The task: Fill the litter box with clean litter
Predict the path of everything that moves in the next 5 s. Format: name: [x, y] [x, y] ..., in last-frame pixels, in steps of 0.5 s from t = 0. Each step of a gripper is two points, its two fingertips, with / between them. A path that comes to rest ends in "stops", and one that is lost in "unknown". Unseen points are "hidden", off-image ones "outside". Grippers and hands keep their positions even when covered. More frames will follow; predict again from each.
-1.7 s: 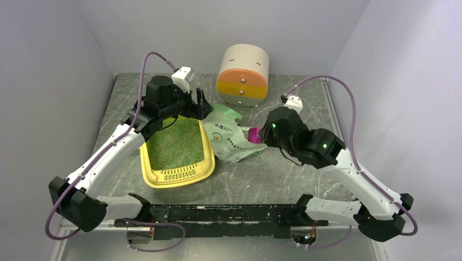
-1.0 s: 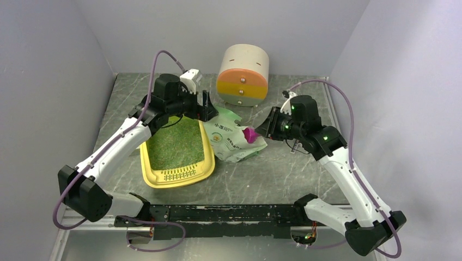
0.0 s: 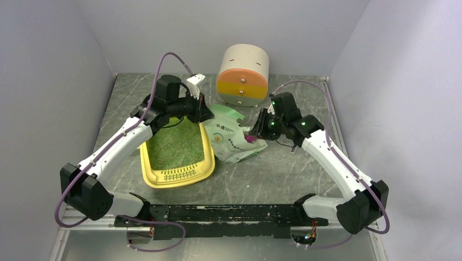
magenta plastic scoop: [253, 136] hidden hidden hidden hidden [250, 139] [256, 139] [265, 139] [268, 140] [265, 141] [265, 142]
robot's right gripper: [251, 134]/[256, 136] [245, 135]/[250, 136] [241, 134]/[245, 134] [241, 133]/[245, 134] [240, 135]/[243, 137] [245, 134]/[246, 137] [257, 135]/[257, 138] [270, 136]/[270, 139] [275, 138]/[275, 141] [270, 138]/[270, 141] [270, 139]/[269, 141]

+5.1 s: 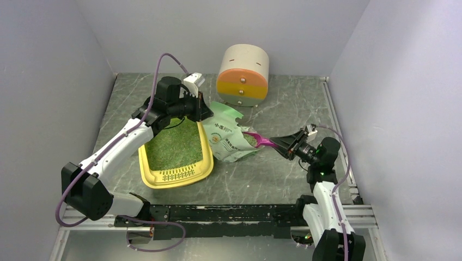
robot's right gripper: [270, 139]/[270, 142] [276, 138]/[276, 141] [277, 140]/[276, 143] [275, 140]/[275, 143] [273, 142]/[272, 145] [278, 142]/[276, 146] [280, 143]/[278, 146] [280, 143]/[279, 146] [281, 141]/[280, 144] stops

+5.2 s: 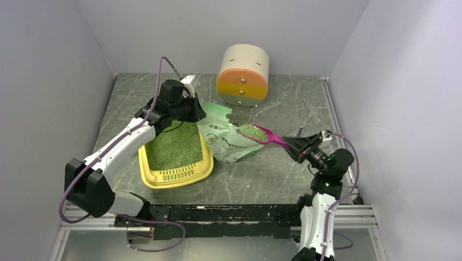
magenta plastic scoop: [268, 136] [269, 133] [266, 133] [257, 133] [234, 139] [203, 145] [187, 135] [181, 128] [178, 122] [175, 116] [181, 114]
robot's left gripper: [205, 114]/[205, 114] [206, 113]/[206, 113] [205, 111]/[209, 112] [193, 107]/[211, 107] [166, 97]/[186, 93] [142, 102]/[164, 94] [126, 106]/[150, 96] [123, 109]/[147, 99] [129, 109]/[153, 100] stops
robot's right gripper: [283, 138]/[281, 140] [284, 134]/[283, 137] [283, 133]/[282, 136] [273, 130]/[272, 133] [249, 135]/[249, 138] [213, 145]/[214, 147] [196, 133]/[198, 135] [186, 121]/[189, 123] [179, 116]/[183, 118] [176, 114]/[180, 116] [185, 113]/[190, 115]

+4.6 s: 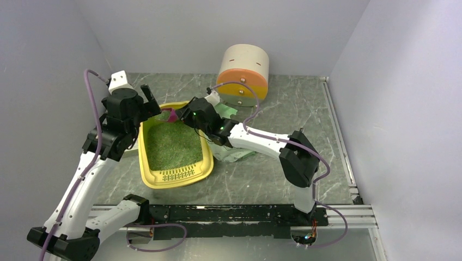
magenta plastic scoop: [175, 115] [184, 114] [192, 118] [196, 131] [190, 140] [205, 141] [229, 138] [260, 126] [276, 130] [284, 147] [282, 150]
robot's left gripper: [130, 108]/[154, 100] [132, 108]/[156, 100] [135, 108]/[158, 100] [137, 107]/[160, 100] [136, 108]/[160, 100] [138, 107]/[161, 99] [150, 108]/[172, 102] [160, 107]/[181, 103] [171, 109]/[191, 108] stops
robot's right gripper: [177, 112]/[181, 114] [188, 111]/[192, 113] [197, 113]/[201, 115] [199, 127]/[204, 128] [184, 136]/[189, 135] [197, 137]/[202, 135] [238, 135]/[242, 134] [268, 123]/[273, 124] [278, 127]/[283, 129] [285, 142]/[288, 145] [285, 148]/[287, 152]

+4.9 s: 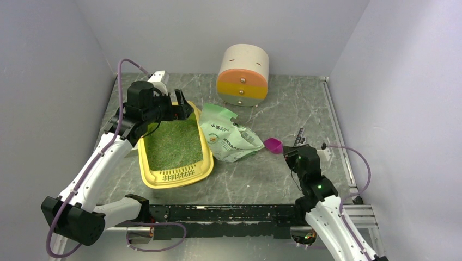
magenta plastic scoop: [282, 149] [283, 153] [284, 155] [287, 156] [285, 156] [285, 157] [286, 158] [284, 156] [282, 154] [280, 152] [276, 155]
robot's left gripper: [174, 109]/[193, 109] [175, 109]/[194, 110] [176, 111]/[195, 111] [177, 111]/[196, 112] [178, 112]/[196, 112] [179, 113]/[197, 113] [181, 113]/[198, 114] [181, 113]/[199, 114] [183, 114]/[200, 115] stops
robot's right gripper: [285, 147]/[287, 151] [288, 152]/[289, 156] [289, 155]/[291, 165] [293, 153]/[297, 165] [291, 153]/[296, 165] [287, 155]/[296, 170] [288, 153]/[298, 169] [281, 157]/[295, 173] [277, 155]/[292, 170] [274, 157]/[291, 171] [280, 152]/[295, 167]

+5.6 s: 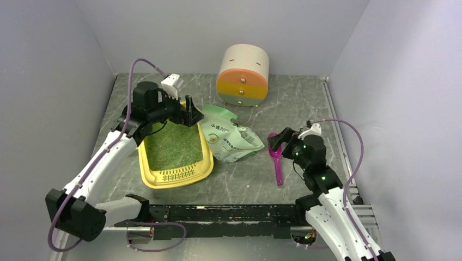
pale green litter bag: [228, 136] [228, 136] [228, 136] [228, 136] [227, 133] [231, 129] [232, 128] [232, 127] [233, 128] stops
robot's left gripper: [188, 109]/[204, 115] [200, 109]/[209, 126] [206, 110]/[213, 127] [213, 119]/[216, 127] [213, 119]/[213, 119] [215, 111]/[215, 111] [217, 108]/[217, 108] [215, 105]/[216, 109] [220, 112]/[219, 119] [223, 114]/[222, 114] [217, 116]/[217, 116]
robot's right gripper: [269, 137]/[286, 143] [253, 149]/[266, 138] [247, 150]/[258, 138] [245, 150]/[253, 139] [248, 140]/[248, 140] [254, 134]/[254, 134] [243, 142]/[252, 130] [245, 127]/[245, 127] [247, 127]/[247, 127] [250, 128]/[250, 128] [251, 130]/[251, 131]

